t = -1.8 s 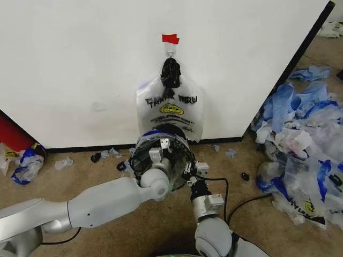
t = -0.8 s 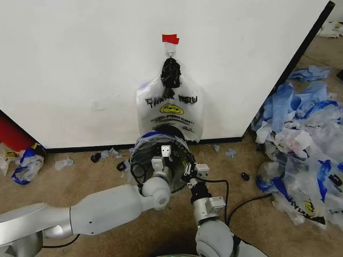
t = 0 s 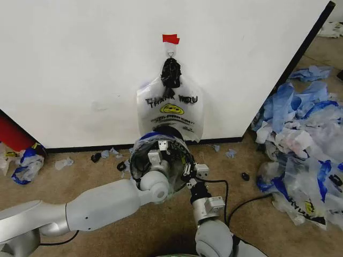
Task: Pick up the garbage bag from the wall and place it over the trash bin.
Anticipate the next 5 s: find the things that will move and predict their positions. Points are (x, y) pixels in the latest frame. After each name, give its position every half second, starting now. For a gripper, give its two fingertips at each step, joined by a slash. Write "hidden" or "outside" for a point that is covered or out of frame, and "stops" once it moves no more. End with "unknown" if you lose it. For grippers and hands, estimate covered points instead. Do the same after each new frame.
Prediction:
black round trash bin: (162, 160) (169, 158) (173, 160) (174, 163) (174, 168) (176, 168) (186, 152) (188, 150) stops
translucent garbage bag with blue handles: (162, 164) (168, 160) (171, 163) (173, 168) (172, 173) (173, 173) (184, 156) (185, 153) stops
robot's left gripper: (174, 140)/(174, 140) (178, 143)/(178, 143) (174, 146)/(175, 146) (150, 132)/(150, 132) (122, 117)/(122, 117) (134, 133)/(134, 133) (144, 147)/(145, 147) (149, 154)/(157, 152) (151, 155)/(164, 153) (154, 148)/(165, 146) (162, 153)/(166, 152)
robot's right gripper: (187, 152)/(187, 152) (195, 149)/(195, 149) (197, 154)/(197, 154) (200, 163)/(200, 163) (197, 173)/(197, 173) (196, 170)/(196, 170) (209, 157)/(209, 157) (210, 155)/(210, 155) (208, 155)/(208, 155) (208, 156)/(208, 156) (210, 154)/(210, 154)

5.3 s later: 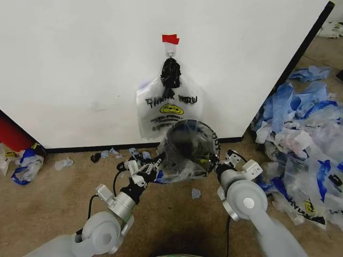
black round trash bin: (190, 148) (190, 147) (190, 147) (197, 143) (199, 139) (198, 134) (198, 134) (199, 134) (200, 133) (196, 137) (189, 140)
translucent garbage bag with blue handles: (187, 152) (188, 151) (188, 151) (193, 147) (195, 142) (195, 137) (195, 137) (195, 137) (196, 136) (192, 139) (186, 142)
robot's left gripper: (163, 154)/(163, 154) (165, 156)/(165, 156) (163, 155)/(165, 155) (155, 152)/(164, 151) (141, 159)/(156, 158) (158, 165)/(173, 165) (152, 161)/(167, 161) (160, 163)/(172, 163) (162, 162)/(167, 162) (163, 162)/(163, 162) (162, 160)/(162, 160)
robot's right gripper: (211, 154)/(211, 154) (211, 152)/(211, 152) (212, 152)/(212, 152) (217, 149)/(217, 149) (224, 146)/(224, 146) (220, 141)/(220, 141) (220, 141)/(220, 141) (222, 141)/(222, 141) (220, 141)/(220, 141) (221, 141)/(221, 141) (208, 147)/(208, 147)

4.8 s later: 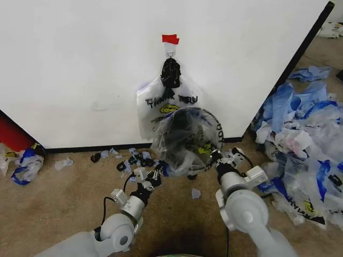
black round trash bin: (191, 140) (186, 141) (188, 142) (193, 142) (197, 146) (184, 167) (176, 181) (173, 181) stops
translucent garbage bag with blue handles: (188, 142) (183, 143) (185, 144) (189, 146) (192, 149) (181, 172) (173, 187) (171, 187) stops
robot's left gripper: (164, 161)/(164, 161) (160, 159)/(160, 159) (162, 160)/(166, 160) (152, 163)/(166, 162) (138, 165)/(155, 165) (123, 152)/(141, 150) (124, 160)/(141, 158) (125, 161)/(142, 159) (124, 163)/(142, 161) (125, 164)/(142, 162) (136, 167)/(151, 162)
robot's right gripper: (213, 145)/(213, 145) (207, 147)/(207, 147) (208, 149)/(208, 148) (213, 150)/(212, 150) (217, 154)/(217, 154) (204, 180)/(204, 180) (198, 182)/(198, 182) (198, 184)/(194, 182) (208, 186)/(195, 177) (212, 189)/(196, 178) (210, 185)/(193, 175)

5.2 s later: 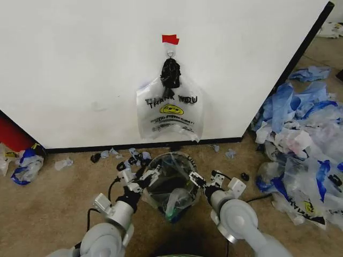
robot's left gripper: (146, 167)/(161, 160) (151, 170)/(166, 165) (165, 182)/(181, 177) (172, 187)/(188, 184) (177, 189)/(193, 186) (179, 198)/(196, 196) (180, 194)/(197, 192) (178, 193)/(195, 191) (174, 180)/(190, 176) (138, 143)/(157, 141) (95, 130)/(120, 130)
robot's right gripper: (204, 182)/(190, 171) (205, 182)/(190, 172) (204, 178)/(190, 169) (203, 180)/(189, 171) (203, 179)/(188, 170) (203, 178)/(189, 169) (202, 172)/(190, 163) (205, 166)/(193, 157) (212, 159)/(198, 151) (222, 128)/(206, 128) (284, 121)/(254, 125)

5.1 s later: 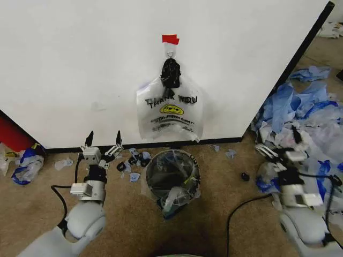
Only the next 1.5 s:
robot's left gripper: (93, 133)/(118, 132) (96, 142)/(119, 137) (96, 146)/(120, 141) (97, 147)/(121, 143)
robot's right gripper: (294, 128)/(263, 130) (297, 158)/(268, 157) (289, 151)/(261, 152) (285, 148)/(258, 150)

